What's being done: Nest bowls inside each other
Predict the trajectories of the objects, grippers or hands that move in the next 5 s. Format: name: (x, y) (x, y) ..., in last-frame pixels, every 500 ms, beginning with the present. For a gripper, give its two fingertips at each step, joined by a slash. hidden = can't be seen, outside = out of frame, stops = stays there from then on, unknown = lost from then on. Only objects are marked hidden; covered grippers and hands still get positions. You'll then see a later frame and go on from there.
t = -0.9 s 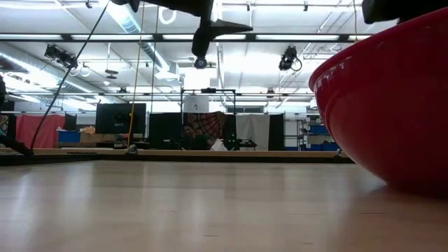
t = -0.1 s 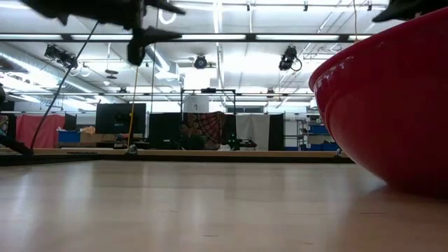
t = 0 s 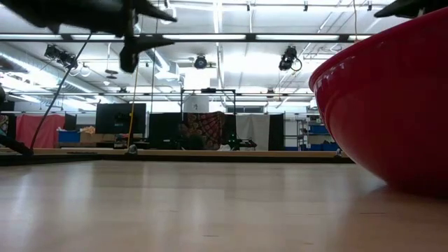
robot's left gripper: (176, 40)/(179, 21) (145, 71)/(146, 53) (131, 75)/(132, 57) (127, 86)/(127, 68) (125, 95)/(128, 79) (122, 104)/(122, 98) stops
robot's right gripper: (377, 11)/(373, 32) (385, 29)/(384, 44) (373, 16)/(371, 32) (353, 33)/(351, 49) (349, 51)/(348, 65) (347, 66)/(349, 69) stops

